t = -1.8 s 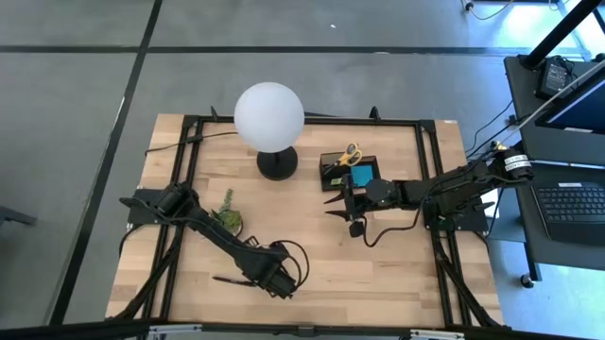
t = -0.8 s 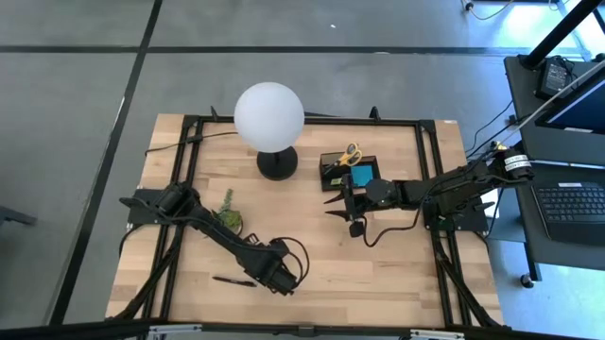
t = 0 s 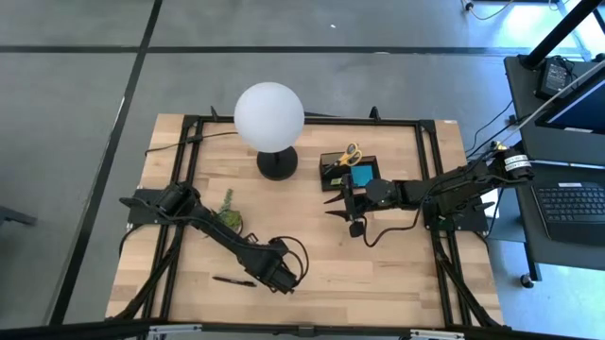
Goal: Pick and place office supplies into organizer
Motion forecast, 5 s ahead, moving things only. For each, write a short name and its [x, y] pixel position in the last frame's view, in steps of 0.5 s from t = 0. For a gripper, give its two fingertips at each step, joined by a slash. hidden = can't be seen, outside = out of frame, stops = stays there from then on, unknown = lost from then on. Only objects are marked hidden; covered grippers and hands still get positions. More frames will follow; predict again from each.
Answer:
robot's left gripper: [265, 260]/[267, 263] [265, 260]/[267, 262] [268, 262]/[268, 263] [272, 264]/[272, 264] [288, 239]/[288, 239] [308, 211]/[308, 211] [338, 194]/[338, 194] [334, 180]/[334, 180] [332, 179]/[332, 179] [332, 179]/[332, 179] [330, 173]/[331, 176]
robot's right gripper: [325, 212]/[324, 203] [325, 212]/[324, 203] [325, 212]/[324, 203] [325, 212]/[324, 203] [329, 192]/[330, 184] [344, 181]/[347, 174] [360, 186]/[363, 179] stops

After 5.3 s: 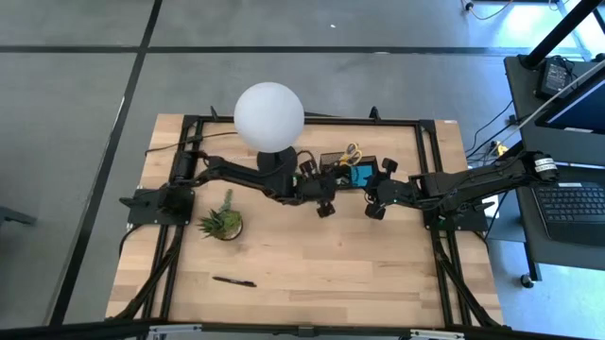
robot's left gripper: [330, 181]/[332, 185] [315, 222]/[315, 229] [302, 258]/[300, 272] [281, 276]/[281, 290] [266, 287]/[266, 300] [254, 285]/[256, 299] [249, 283]/[251, 296] [249, 279]/[251, 293] [249, 279]/[250, 292] [251, 282]/[251, 289] [253, 282]/[253, 286]

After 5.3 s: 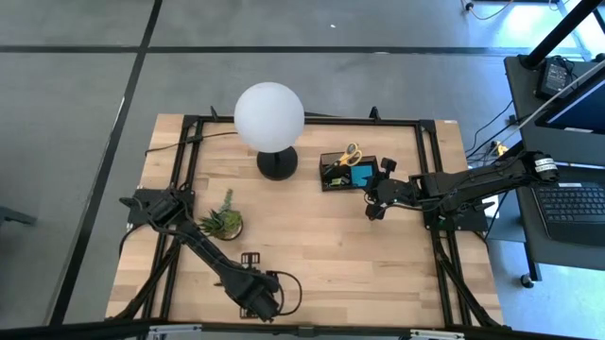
black pen: [235, 284] [242, 283] [248, 283] hidden hidden hidden hidden hidden hidden hidden hidden
robot's left gripper: [257, 280]/[257, 283] [261, 281]/[261, 284] [267, 279]/[267, 282] [283, 260]/[283, 263] [315, 230]/[315, 233] [349, 194]/[349, 197] [363, 161]/[364, 164] [355, 143]/[356, 146] [347, 150]/[349, 152] [346, 153]/[347, 155] [346, 152]/[349, 158]
robot's right gripper: [360, 186]/[362, 179] [360, 186]/[362, 179] [360, 186]/[362, 179] [358, 182]/[361, 175] [367, 190]/[369, 182] [377, 197]/[379, 189] [378, 201]/[381, 194] stops

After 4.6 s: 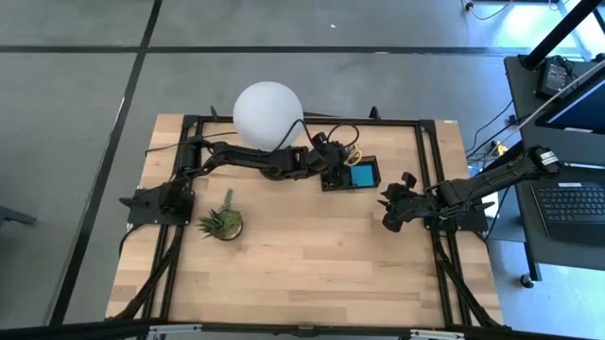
white globe lamp: [269, 128] [268, 128] [265, 126] [252, 116] [257, 114] stops
robot's left gripper: [346, 152]/[348, 156] [346, 152]/[348, 158] [324, 155]/[325, 160] [287, 149]/[288, 152] [285, 155]/[286, 158] [283, 168]/[284, 171] [272, 171]/[273, 174] [244, 164]/[246, 167] [242, 160]/[244, 163] [235, 145]/[237, 147] [231, 146]/[233, 148]
robot's right gripper: [378, 201]/[380, 195] [378, 201]/[381, 195] [365, 186]/[368, 179] [370, 156]/[374, 149] [372, 150]/[377, 143] [377, 152]/[382, 146] [380, 158]/[384, 151] [382, 158]/[387, 152] [382, 158]/[387, 152] [388, 154]/[393, 148] [396, 151]/[402, 145]

